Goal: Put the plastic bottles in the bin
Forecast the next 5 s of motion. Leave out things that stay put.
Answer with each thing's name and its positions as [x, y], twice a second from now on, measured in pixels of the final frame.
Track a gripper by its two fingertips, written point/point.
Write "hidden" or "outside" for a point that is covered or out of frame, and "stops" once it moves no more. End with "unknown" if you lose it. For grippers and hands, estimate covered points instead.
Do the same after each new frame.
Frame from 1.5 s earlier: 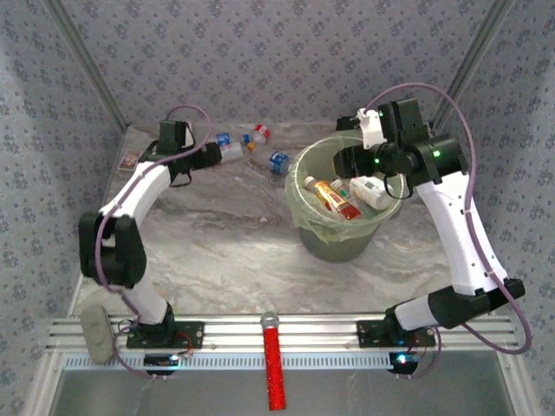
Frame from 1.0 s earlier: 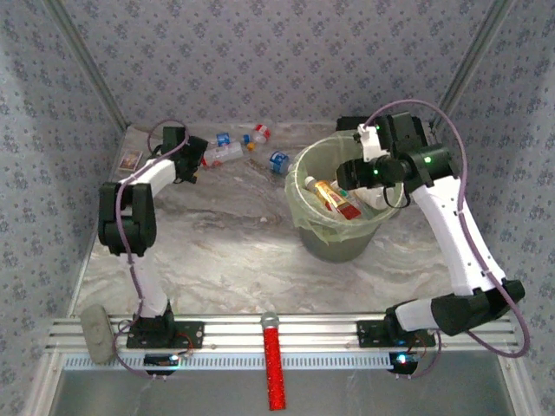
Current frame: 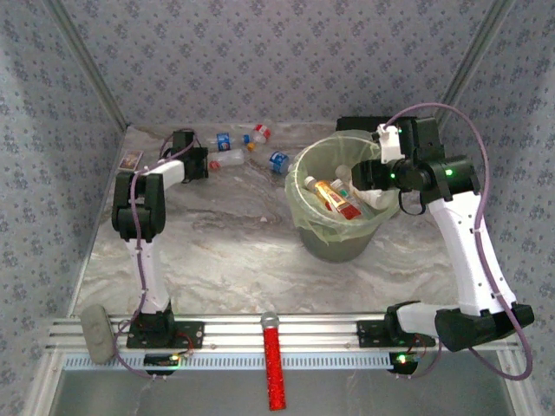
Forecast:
clear bottle with red cap: [221, 159] [223, 158] [225, 156] [254, 163] [262, 158] [272, 151] [324, 141] [356, 183] [351, 181] [350, 185] [349, 185]
robot's left gripper: [206, 169]/[206, 156] [198, 173]/[198, 162] [210, 152]/[215, 142] [249, 152]/[255, 146] [250, 146]/[256, 140] [246, 145]/[257, 135] [230, 153]/[248, 139] [234, 168]/[253, 153] [246, 167]/[264, 150] [253, 168]/[270, 152] [257, 173]/[273, 153]
robot's right gripper: [357, 175]/[380, 172] [353, 172]/[376, 168] [294, 169]/[314, 158] [261, 172]/[284, 160] [261, 168]/[273, 163] [264, 163]/[273, 160] [330, 152]/[342, 150] [351, 193]/[364, 191] [353, 177]/[373, 173] [346, 175]/[361, 173] [352, 162]/[371, 160]

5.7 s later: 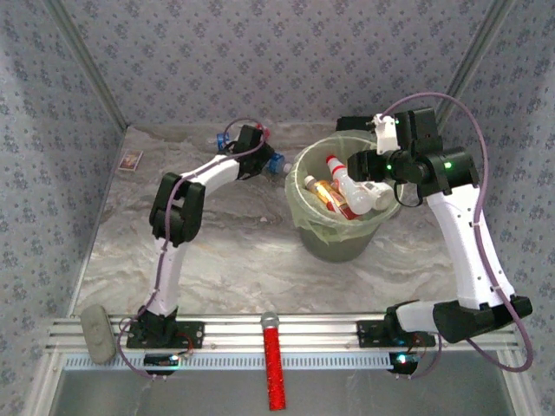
blue-label bottle with white cap: [270, 160] [266, 159] [262, 158] [259, 150] [266, 135] [276, 132] [287, 129] [335, 144] [336, 159] [326, 171] [318, 181]
robot's left gripper: [260, 164]/[268, 153] [250, 176]/[264, 155] [254, 176]/[261, 164] [250, 146]/[258, 137] [261, 129]/[264, 122] [276, 126]/[275, 120] [275, 131]/[274, 119] [242, 146]/[256, 134] [231, 153]/[252, 145] [233, 151]/[255, 144] [242, 144]/[265, 141]
robot's right gripper: [352, 166]/[372, 163] [353, 166]/[373, 163] [355, 166]/[375, 163] [331, 160]/[351, 156] [280, 152]/[300, 146] [271, 151]/[284, 147] [281, 147]/[293, 144] [326, 164]/[344, 160] [329, 181]/[352, 175] [328, 168]/[345, 163] [318, 165]/[333, 163]

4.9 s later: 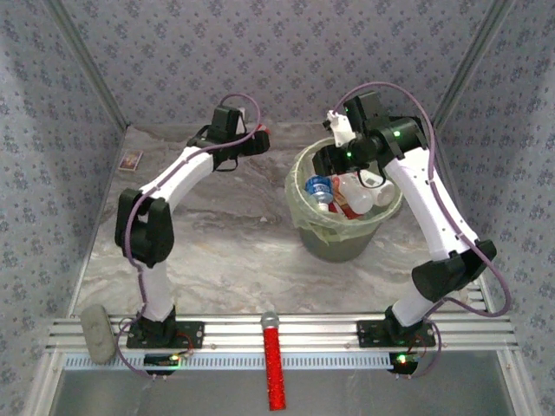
blue-label bottle with blue cap: hidden [227, 142] [227, 140] [227, 141] [226, 144] [229, 147] [261, 142] [293, 136] [304, 135] [314, 133] [337, 153]
robot's left gripper: [241, 146]/[264, 142] [221, 136]/[245, 126] [214, 162]/[223, 138] [219, 149]/[224, 127] [220, 147]/[223, 134] [216, 148]/[219, 136] [263, 131]/[266, 120] [289, 138]/[292, 129] [297, 136]/[300, 126] [292, 136]/[298, 122] [249, 121]/[267, 110]
robot's right gripper: [317, 168]/[332, 165] [335, 163]/[352, 160] [337, 168]/[353, 166] [342, 173]/[359, 171] [348, 170]/[366, 168] [330, 164]/[348, 159] [285, 157]/[306, 150] [295, 148]/[310, 145] [298, 144]/[311, 143] [313, 142]/[323, 142] [351, 156]/[364, 156]

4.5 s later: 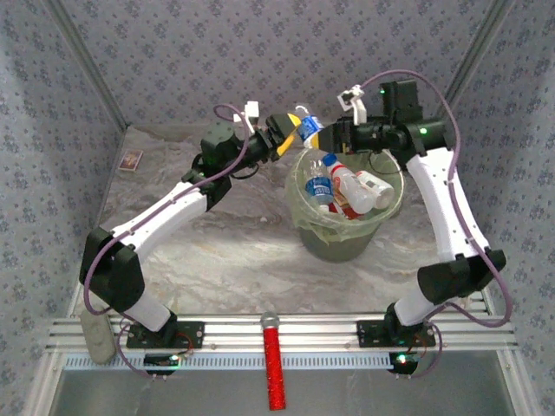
blue-label bottle with blue cap: [314, 133] [337, 153] [349, 165] [345, 166] [342, 167] stops
red-label bottle with orange cap: hidden hidden [260, 135] [260, 135] [260, 135] [259, 135] [257, 134] [253, 132] [250, 130] [267, 132] [292, 135]
robot's left gripper: [292, 136]/[298, 122] [249, 121]/[267, 110] [243, 136]/[266, 131] [246, 125]/[270, 121] [245, 136]/[269, 133] [247, 140]/[269, 138] [251, 145]/[259, 144] [245, 147]/[253, 146] [239, 147]/[246, 145] [271, 155]/[277, 155] [285, 165]/[291, 165]
robot's right gripper: [314, 141]/[323, 141] [351, 157]/[364, 157] [344, 178]/[359, 178] [346, 167]/[366, 166] [338, 155]/[352, 154] [345, 152]/[367, 152] [350, 155]/[371, 155] [354, 156]/[374, 156] [315, 148]/[338, 145] [273, 142]/[299, 137] [279, 132]/[303, 130]

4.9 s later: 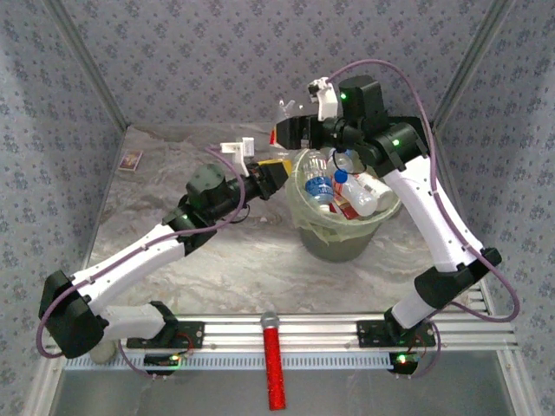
clear bottle with red cap: [353, 191] [353, 191] [353, 191] [353, 191] [353, 191] [342, 190] [313, 189] [285, 188] [254, 188] stops
blue-label bottle with white cap: [318, 182] [318, 182] [318, 182] [318, 182] [318, 182] [307, 182] [279, 182] [251, 183] [216, 191] stops
blue-label bottle with blue cap: [341, 163] [341, 163] [341, 163] [341, 163] [340, 163] [328, 163] [299, 163] [269, 162] [232, 165] stops
red-label bottle with orange cap: [285, 134] [319, 137] [352, 141] [382, 160] [381, 172] [360, 169] [330, 168] [299, 166] [260, 164] stops
bin with green liner: [343, 196] [343, 196] [343, 196] [343, 196] [343, 196] [332, 196] [306, 195] [279, 195] [246, 196] stops
amber bottle with red and gold label: [335, 199] [335, 199] [335, 199] [335, 199] [335, 199] [324, 199] [298, 198] [272, 198] [240, 199] stops
white plastic bottle: [372, 191] [372, 191] [372, 191] [372, 191] [372, 191] [361, 191] [334, 189] [307, 186] [275, 185] stops
robot's left gripper: [284, 163]/[289, 163] [288, 162]/[296, 163] [267, 154]/[287, 152] [275, 168]/[293, 165] [285, 169]/[298, 167] [291, 167]/[297, 166] [291, 164]/[296, 163] [246, 160]/[250, 158] [191, 167]/[197, 163] [156, 160]/[187, 147] [136, 223]/[167, 211]
robot's right gripper: [277, 131]/[302, 128] [285, 129]/[300, 129] [331, 120]/[347, 120] [378, 157]/[397, 156] [365, 167]/[389, 160] [388, 157]/[413, 159] [392, 170]/[405, 175] [336, 171]/[344, 172] [283, 163]/[293, 163] [340, 142]/[371, 143] [367, 196]/[398, 198]

